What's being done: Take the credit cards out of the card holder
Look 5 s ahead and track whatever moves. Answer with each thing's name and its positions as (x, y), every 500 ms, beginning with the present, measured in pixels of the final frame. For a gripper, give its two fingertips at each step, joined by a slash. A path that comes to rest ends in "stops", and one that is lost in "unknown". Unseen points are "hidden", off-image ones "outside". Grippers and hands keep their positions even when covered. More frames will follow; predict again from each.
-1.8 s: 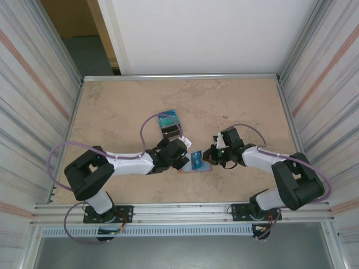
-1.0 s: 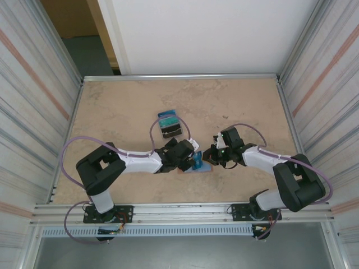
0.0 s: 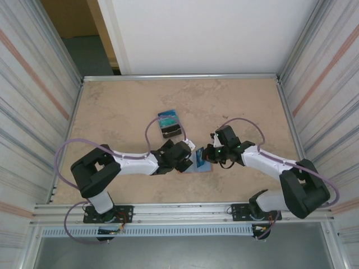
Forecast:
blue credit card: (200, 157) (199, 150) (187, 147) (186, 152) (186, 154) (182, 150) (179, 147) (180, 149) (182, 152) (183, 154) (183, 148)
robot's left gripper: (174, 144)/(188, 158) (167, 132)/(184, 145) (166, 131)/(176, 145) (180, 143)/(182, 154) (182, 153)/(182, 153) (178, 151)/(178, 152) (175, 148)/(175, 149) (178, 150)/(178, 151) (171, 139)/(175, 151) (177, 142)/(179, 154) (179, 150)/(179, 151)
robot's right gripper: (202, 156)/(202, 156) (201, 150)/(201, 150) (190, 146)/(190, 146) (187, 152)/(187, 152) (186, 153)/(188, 150) (191, 148)/(201, 136) (187, 150)/(191, 142) (182, 148)/(183, 148) (185, 152)/(185, 151) (187, 155)/(187, 155) (185, 156)/(188, 149)

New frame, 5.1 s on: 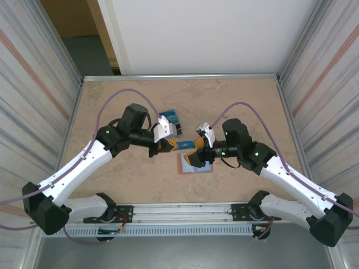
blue credit card: (183, 146) (168, 114) (169, 113) (167, 112) stops
robot's left gripper: (177, 144)/(177, 145) (165, 116)/(165, 116) (165, 111)/(165, 111) (163, 109)/(163, 110) (164, 112)/(164, 113) (163, 110)/(164, 113) (149, 108)/(161, 123) (113, 135)/(134, 140) (107, 133)/(128, 135) (113, 127)/(133, 130) (110, 122)/(129, 124)
robot's right gripper: (185, 155)/(191, 145) (192, 141)/(209, 133) (201, 136)/(221, 134) (203, 135)/(223, 134) (203, 135)/(224, 134) (199, 146)/(214, 146) (202, 149)/(221, 151) (232, 141)/(251, 149) (244, 132)/(265, 138) (251, 129)/(271, 136) (249, 130)/(267, 137)

